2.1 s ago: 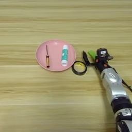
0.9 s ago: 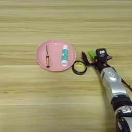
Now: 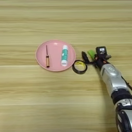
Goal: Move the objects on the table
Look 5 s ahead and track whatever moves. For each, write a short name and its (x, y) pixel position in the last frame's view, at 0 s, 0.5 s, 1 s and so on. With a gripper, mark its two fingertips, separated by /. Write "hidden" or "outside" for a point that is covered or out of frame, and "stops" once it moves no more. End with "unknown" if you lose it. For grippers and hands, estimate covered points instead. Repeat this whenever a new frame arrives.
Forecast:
green rectangular block: (94, 56) (94, 56) (94, 56) (94, 56) (93, 56) (92, 56) (90, 57) (88, 58) (87, 59) stops
black two-finger gripper: (82, 51)/(98, 48) (82, 52)/(98, 48) (82, 53)/(98, 49) (82, 52)/(98, 48) (82, 53)/(96, 49) (83, 54)/(93, 51) (83, 54)/(89, 52) (81, 55)/(87, 53) (79, 56)/(85, 54) stops

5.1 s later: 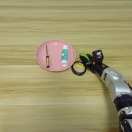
green rectangular block: (87, 58) (87, 58) (88, 55) (89, 53) (90, 49) (90, 47) (87, 50) (81, 54) (75, 60) (70, 68) (67, 76)
black two-finger gripper: (80, 55)/(86, 54) (80, 55)/(86, 54) (81, 52)/(87, 50) (82, 49)/(88, 47) (82, 45)/(89, 44) (82, 43)/(89, 41) (79, 45)/(85, 43) (72, 50)/(78, 47) (66, 58)/(72, 53) (61, 67)/(66, 60) (58, 76)/(62, 68)

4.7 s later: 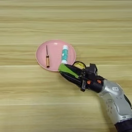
green rectangular block: (69, 72) (67, 78) (66, 83) (65, 86) (65, 88) (65, 90) (64, 92) (64, 94) (63, 97) (64, 99) (63, 99)
black two-finger gripper: (60, 71)/(64, 64) (58, 79)/(61, 71) (57, 84)/(60, 76) (56, 88)/(59, 79) (56, 91)/(58, 82) (55, 93)/(57, 84) (55, 95)/(57, 86) (55, 96)/(57, 87) (55, 100)/(56, 91) (55, 102)/(56, 93) (55, 102)/(56, 94)

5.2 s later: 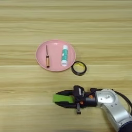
green rectangular block: (63, 99) (62, 98) (61, 97) stops
black two-finger gripper: (55, 103)/(55, 94) (54, 102)/(54, 93) (53, 101)/(53, 93) (53, 101)/(53, 93) (53, 101)/(53, 93) (52, 102)/(53, 91) (52, 102)/(53, 86) (52, 104)/(54, 82) (52, 105)/(54, 81) (53, 105)/(54, 81) (53, 105)/(55, 81)

